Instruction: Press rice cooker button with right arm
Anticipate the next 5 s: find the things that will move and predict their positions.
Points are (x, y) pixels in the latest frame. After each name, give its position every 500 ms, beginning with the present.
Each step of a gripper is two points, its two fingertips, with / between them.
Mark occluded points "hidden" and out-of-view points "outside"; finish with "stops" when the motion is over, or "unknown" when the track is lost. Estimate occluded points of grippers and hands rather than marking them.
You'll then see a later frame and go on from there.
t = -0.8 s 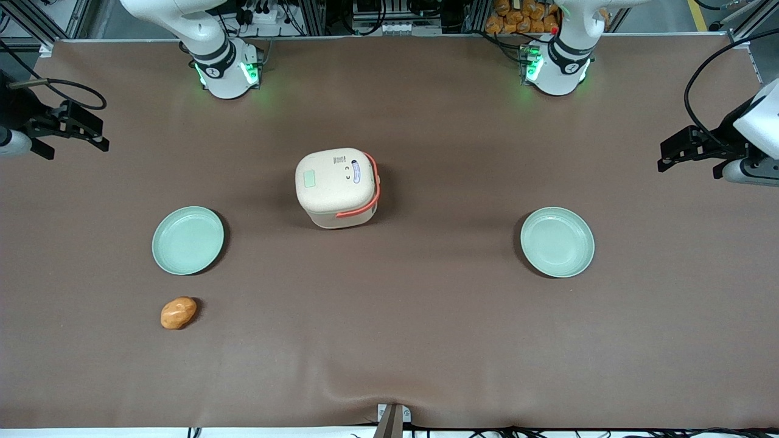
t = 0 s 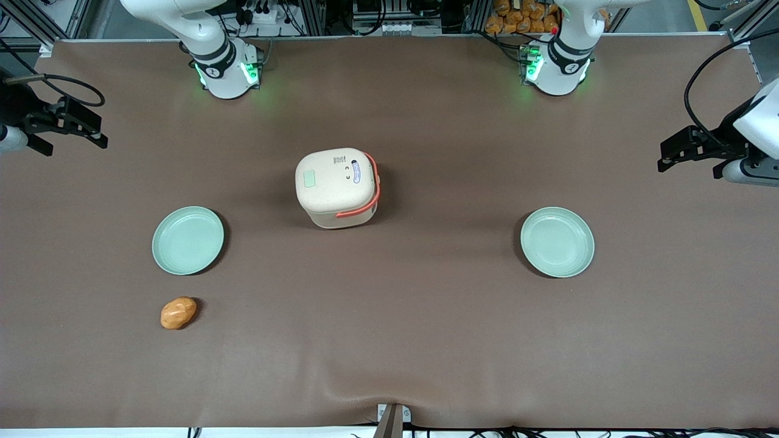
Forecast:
gripper: (55, 152)/(106, 144) (57, 151)/(107, 144) (58, 151)/(108, 143) (87, 151)/(137, 140) (157, 147)/(191, 140) (249, 158)/(249, 158) (283, 172)/(283, 172) (300, 183)/(300, 183) (307, 182)/(307, 182) stops

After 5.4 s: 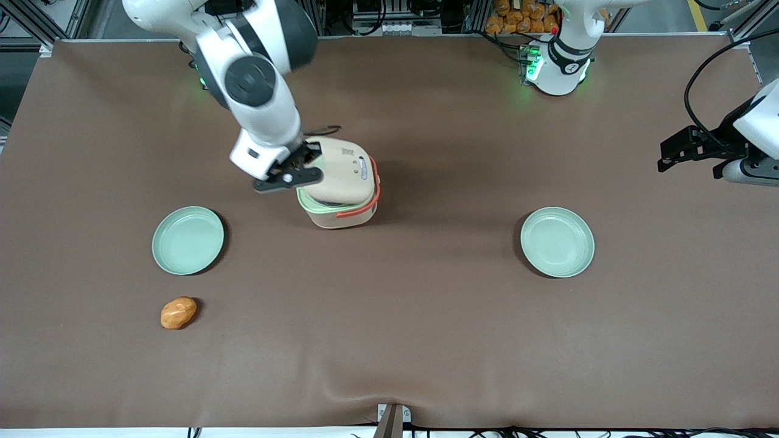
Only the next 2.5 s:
gripper: (296, 167)/(298, 167) (214, 160)/(251, 157) (139, 169)/(188, 170) (68, 169)/(119, 168) (15, 153)/(69, 147) (25, 149)/(78, 143)

